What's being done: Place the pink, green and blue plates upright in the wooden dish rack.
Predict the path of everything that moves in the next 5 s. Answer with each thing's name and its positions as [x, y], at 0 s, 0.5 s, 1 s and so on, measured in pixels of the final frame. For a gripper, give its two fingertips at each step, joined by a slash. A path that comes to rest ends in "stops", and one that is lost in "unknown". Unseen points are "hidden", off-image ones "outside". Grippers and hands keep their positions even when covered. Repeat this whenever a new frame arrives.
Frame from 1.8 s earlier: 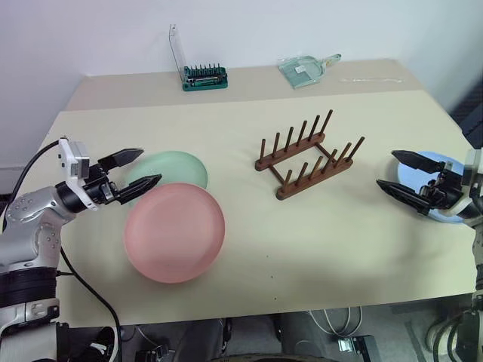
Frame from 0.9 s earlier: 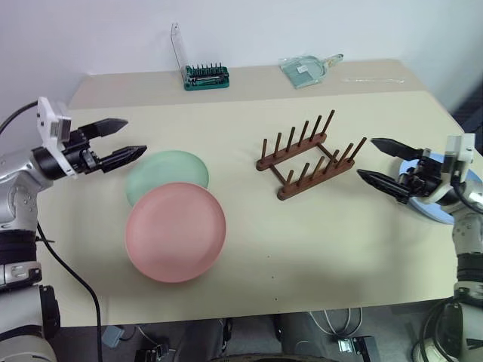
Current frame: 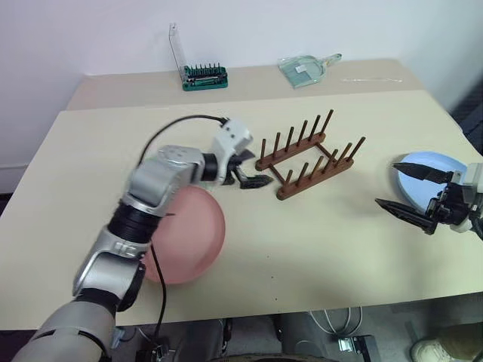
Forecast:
wooden dish rack: [309, 158] [309, 158] [310, 155] [315, 158] [328, 174] [334, 180] [338, 183] [338, 183] [338, 183] [337, 179] [333, 165]
left gripper: [255, 155]/[273, 179] [272, 173]/[290, 199] [281, 183]/[290, 195] [284, 191]/[289, 197] [284, 198]/[289, 208] [288, 201]/[293, 213] [281, 178]/[290, 207] [290, 188]/[296, 204] [296, 200]/[299, 205] [294, 208]/[296, 212] [294, 193]/[295, 197]
right gripper: [392, 165]/[375, 200] [393, 166]/[373, 199] [393, 165]/[371, 198] [395, 164]/[373, 196] [401, 159]/[377, 193] [402, 160]/[379, 194] [399, 162]/[377, 195] [380, 195]/[369, 211] [362, 222]/[360, 225] [351, 215]/[349, 218] [344, 193]/[343, 195]

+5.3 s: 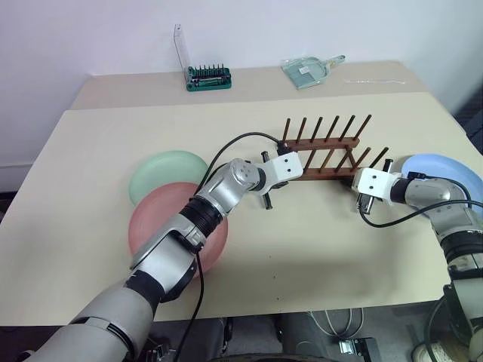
pink plate: [175, 232] [175, 232] [175, 232] [175, 232] [175, 232] [175, 232] [175, 232] [181, 223] [202, 203] [227, 136] [245, 80]
left gripper: [288, 179]/[289, 183] [289, 174]/[294, 184] [281, 167]/[293, 191] [193, 182]/[201, 194] [120, 200]/[125, 203] [115, 228]/[118, 231] [138, 240]/[133, 241] [152, 235]/[148, 236] [167, 213]/[163, 215] [191, 158]/[188, 161] [211, 112]/[210, 116]
right gripper: [341, 179]/[340, 181] [349, 176]/[344, 184] [374, 156]/[360, 179] [346, 154]/[336, 182] [321, 152]/[315, 185] [314, 156]/[307, 188] [320, 156]/[313, 190] [324, 156]/[316, 190] [326, 154]/[317, 188] [323, 127]/[315, 164] [298, 96]/[292, 134]

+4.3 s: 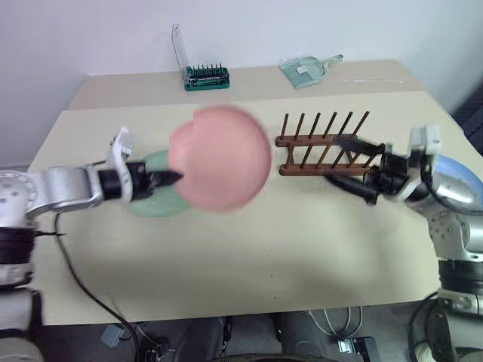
pink plate: [220, 158] [238, 103] [255, 47] [278, 23] [280, 22] [315, 15] [400, 2] [398, 47] [397, 92] [390, 106] [382, 119]
left gripper: [183, 176]/[180, 179] [203, 130]/[201, 134] [223, 85]/[223, 89] [242, 66]/[242, 70] [246, 66]/[244, 71] [272, 66]/[238, 89] [258, 82]/[226, 77] [249, 111]/[224, 97] [241, 140]/[221, 116] stops
right gripper: [333, 140]/[324, 176] [308, 109]/[301, 146] [283, 78]/[279, 117] [267, 60]/[266, 98] [266, 80]/[269, 88] [294, 74]/[297, 81] [392, 0]/[397, 0] [408, 36]/[412, 37] [423, 72]/[426, 75] [423, 80]/[428, 79] [461, 56]/[467, 46]

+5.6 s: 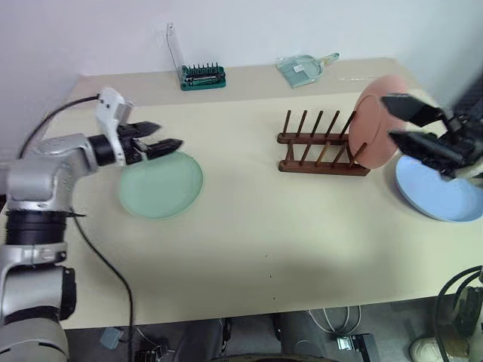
green plate: [165, 185] [165, 185] [165, 185] [172, 182] [186, 119] [212, 22] [252, 9] [276, 7] [314, 3] [358, 4] [356, 51]
left gripper: [183, 142]/[161, 126] [134, 154]/[120, 154] [139, 185]/[123, 184] [148, 185]/[136, 186] [155, 132]/[152, 135] [177, 55]/[176, 60] [207, 40]/[206, 46] [228, 34]/[217, 51] [239, 37]/[212, 57] [223, 76]/[194, 60] [211, 124]/[193, 97]
right gripper: [388, 134]/[380, 99] [336, 162]/[331, 120] [328, 163]/[326, 124] [326, 166]/[326, 128] [293, 128]/[291, 127] [246, 63]/[242, 115] [252, 59]/[254, 91] [261, 65]/[265, 75] [305, 43]/[308, 50] [381, 9]/[385, 11] [371, 27]/[376, 27]

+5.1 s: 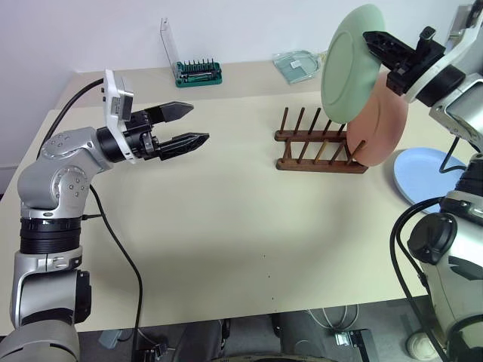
pink plate: [380, 121] [381, 120] [384, 120] [393, 123] [393, 123] [393, 123] [390, 123] [382, 120] [375, 119] [371, 118] [371, 118]
green plate: [352, 64] [352, 88] [347, 111] [340, 118] [340, 118] [340, 118] [336, 118] [329, 117] [331, 117] [335, 118] [336, 118]
blue plate: [441, 187] [441, 187] [441, 187] [441, 187] [441, 187] [435, 183] [434, 178] [459, 89] [421, 32] [353, 39] [320, 72]
left gripper: [209, 135]/[194, 106] [209, 132]/[192, 105] [210, 128]/[191, 102] [212, 126]/[193, 100] [226, 175]/[215, 140] [245, 178]/[236, 141] [246, 177]/[235, 142] [246, 173]/[233, 138] [244, 165]/[229, 132] [238, 161]/[223, 127] [228, 160]/[213, 126]
right gripper: [363, 34]/[368, 35] [365, 54]/[369, 55] [365, 67]/[370, 66] [380, 38]/[384, 36] [439, 101]/[450, 83] [405, 200]/[426, 173] [407, 196]/[417, 187] [435, 94]/[440, 90] [426, 19]/[430, 17] [377, 21]/[381, 21] [332, 61]/[336, 61]

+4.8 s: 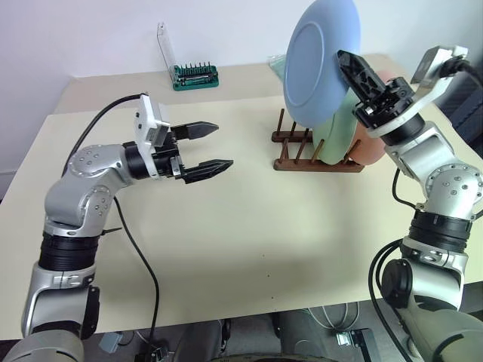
green plate: [335, 118] [337, 118] [345, 119] [350, 119] [350, 119] [349, 119] [343, 119] [337, 118] stops
blue plate: [322, 62] [315, 87] [306, 105] [300, 116] stops
left gripper: [234, 161]/[219, 127] [218, 159]/[203, 124] [219, 156]/[203, 122] [221, 153]/[205, 119] [226, 152]/[210, 118] [233, 149]/[217, 114] [233, 149]/[217, 114] [233, 149]/[216, 115] [229, 149]/[212, 115] [223, 147]/[205, 115] [214, 152]/[195, 120]
right gripper: [337, 52]/[341, 51] [325, 75]/[329, 75] [324, 70]/[330, 70] [350, 42]/[356, 40] [379, 125]/[384, 121] [363, 168]/[366, 165] [357, 153]/[360, 149] [351, 138]/[354, 134] [349, 123]/[351, 108] [343, 113]/[344, 83] [324, 141]/[325, 97]

